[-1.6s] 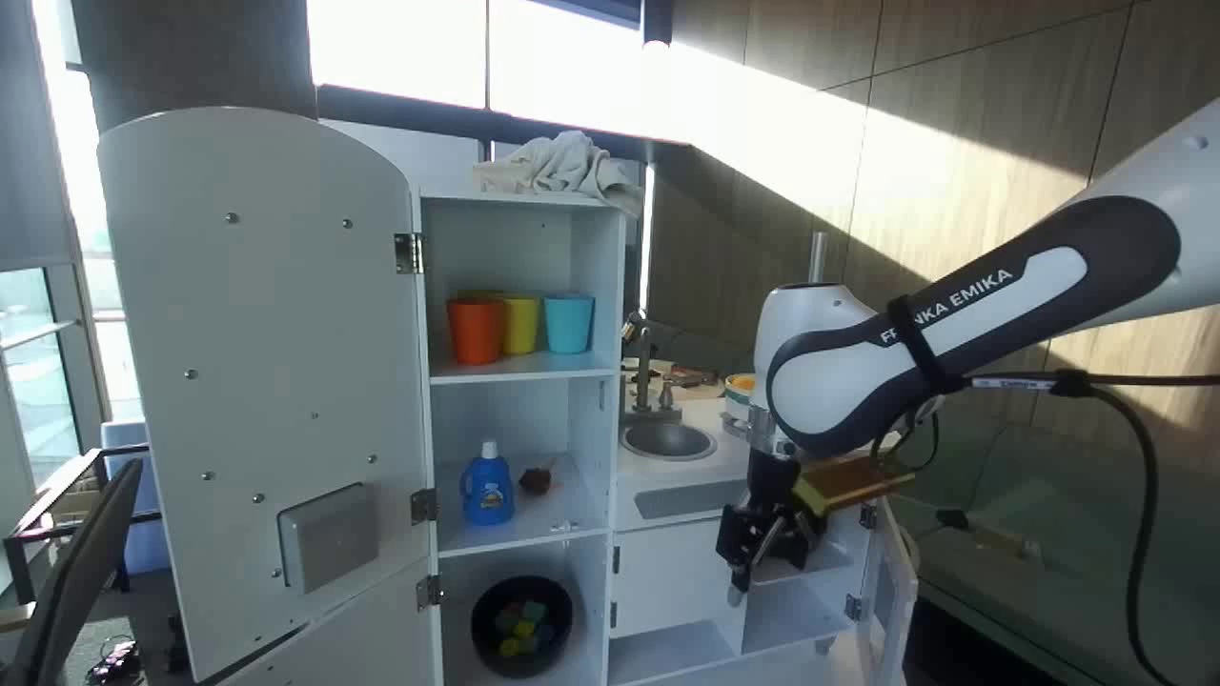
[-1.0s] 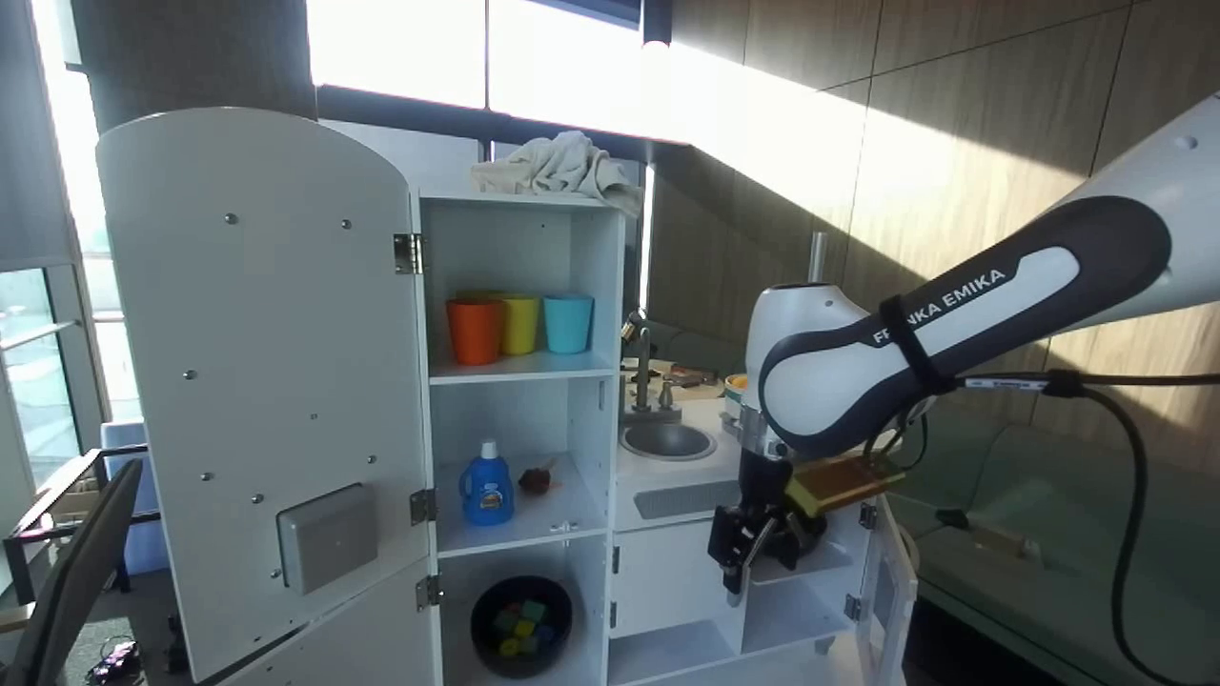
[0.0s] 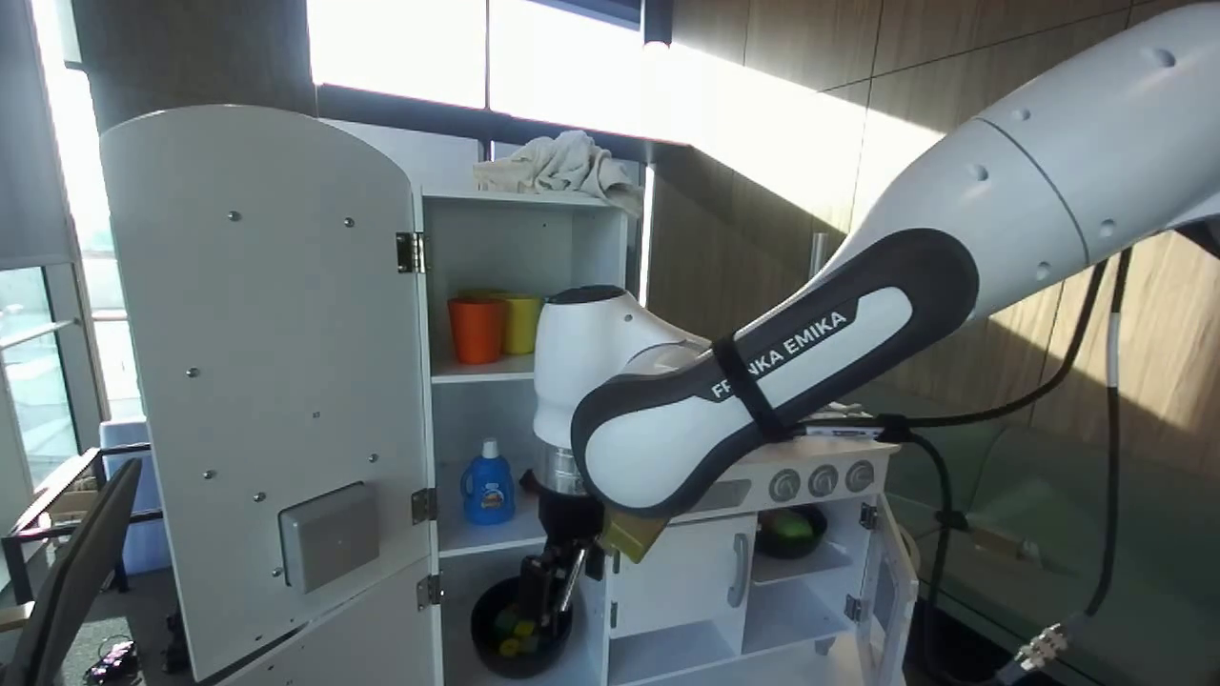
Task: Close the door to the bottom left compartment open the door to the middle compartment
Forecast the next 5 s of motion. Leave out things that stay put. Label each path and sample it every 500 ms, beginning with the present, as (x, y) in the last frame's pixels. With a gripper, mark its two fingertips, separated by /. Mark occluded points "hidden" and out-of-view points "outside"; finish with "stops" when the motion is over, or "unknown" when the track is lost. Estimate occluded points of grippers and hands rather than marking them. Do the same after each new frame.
white cabinet door with grey handle: (332, 675) (332, 675) (332, 675) (332, 675) (332, 675) (332, 675) (332, 675) (332, 675) (332, 675) (337, 676) (368, 680)
gripper: (592, 576)/(549, 630) (512, 589)/(456, 642) (424, 635)/outside (378, 598)/(282, 622) (367, 604)/(273, 616) (354, 635)/(257, 648) (343, 652)/(242, 666) (331, 643)/(229, 658) (332, 649)/(234, 664) (357, 637)/(263, 660) (429, 615)/(348, 636)

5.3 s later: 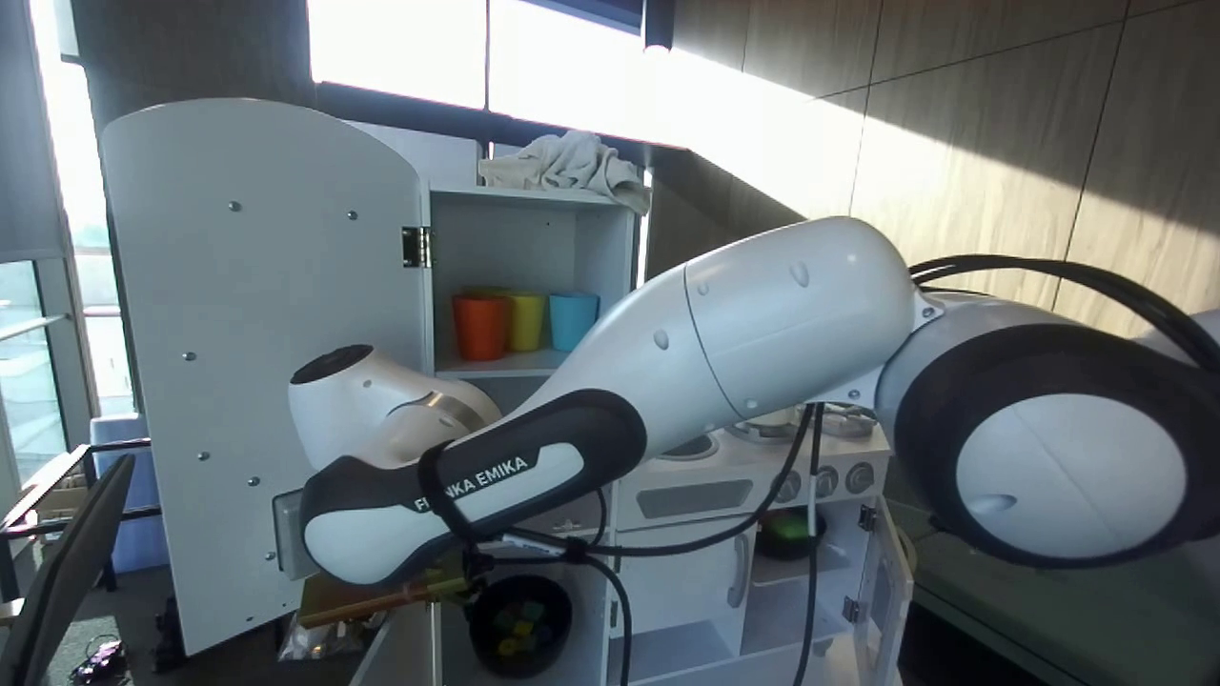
white cabinet door with grey handle: (391, 682) (467, 669) (518, 648) (523, 628) stops
gripper: (467, 611)/(392, 631) (532, 582)/(459, 610) (575, 569)/(504, 607) (595, 568)/(531, 612) (650, 578)/(594, 616) (704, 582)/(654, 613) (749, 572)/(700, 596) (746, 570)/(697, 593) (748, 577)/(700, 602) (771, 581)/(726, 606) (767, 571)/(726, 597)

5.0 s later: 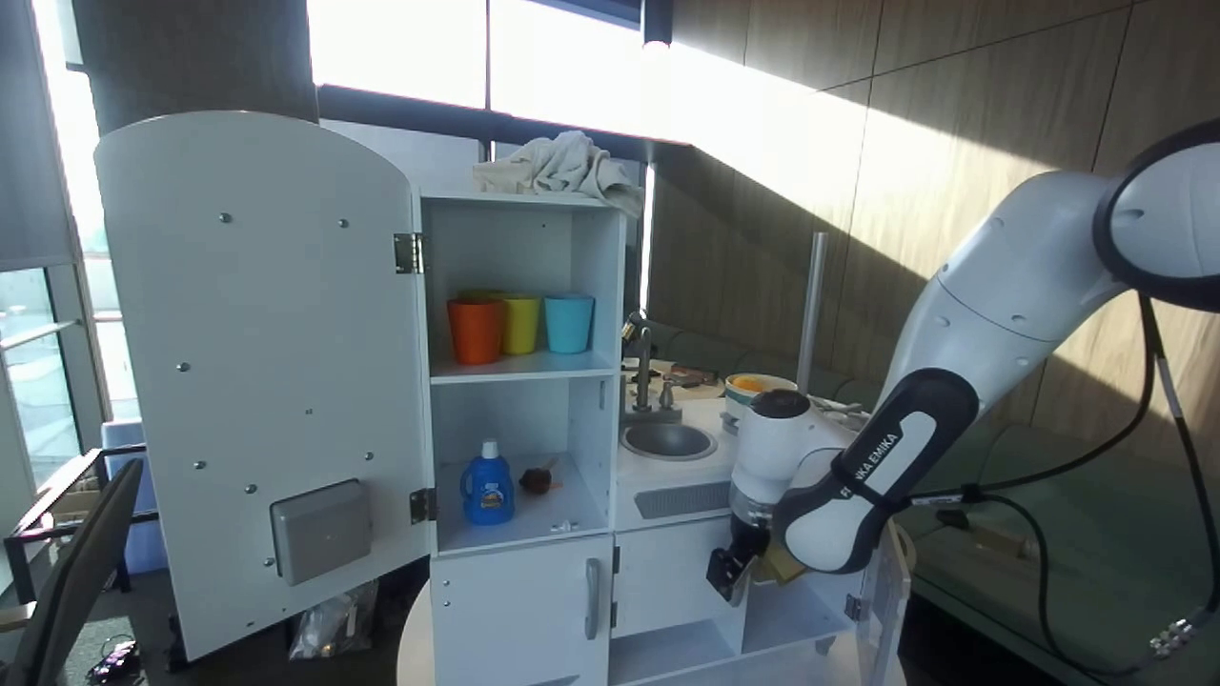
gripper: (767, 571)/(726, 597) (754, 572)/(716, 600) (746, 566)/(710, 596) (748, 575)/(712, 607) (752, 588)/(721, 625) (765, 631)/(742, 679) (819, 658)/outside (829, 611)/(779, 630) (843, 568)/(785, 564) (835, 539)/(777, 527) (819, 535)/(763, 517)

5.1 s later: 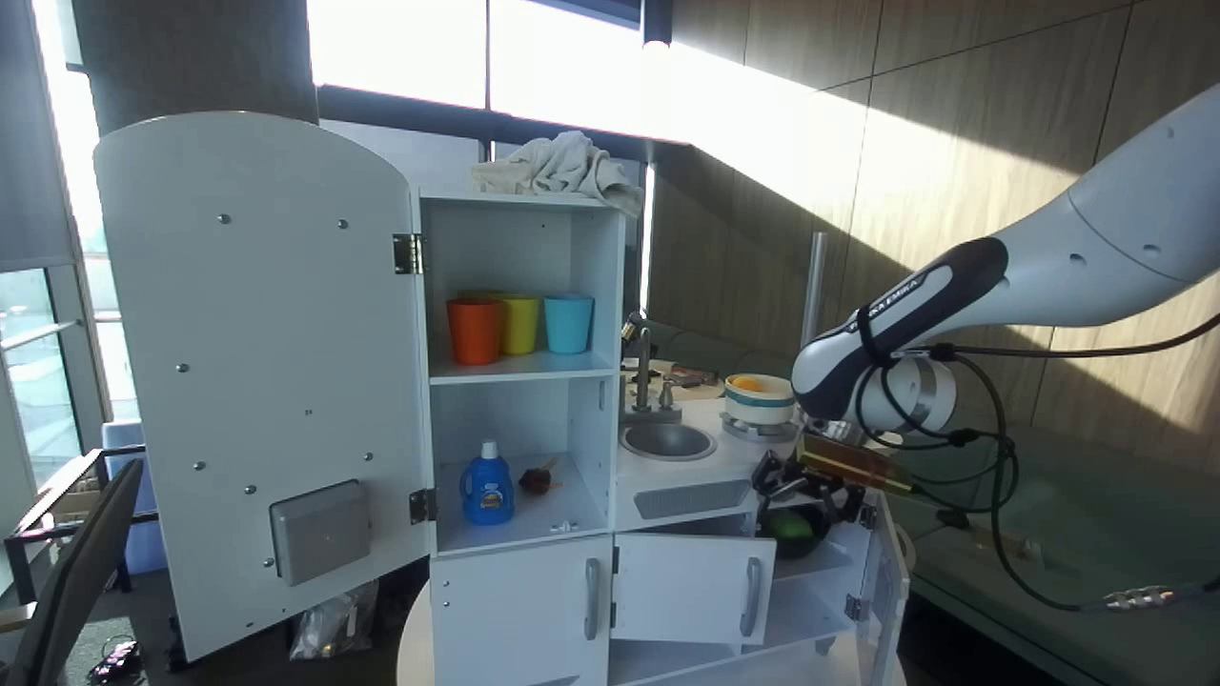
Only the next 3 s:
small white cabinet door with grey handle: (694, 589) (695, 593) (696, 596) (695, 615) (679, 631) (638, 635) (597, 640)
gripper: (819, 536)/(763, 518) (819, 553)/(764, 535) (823, 585)/(765, 574) (820, 599)/(766, 605) (798, 622)/(755, 644) (760, 660)/(720, 681) (757, 643)/(710, 648)

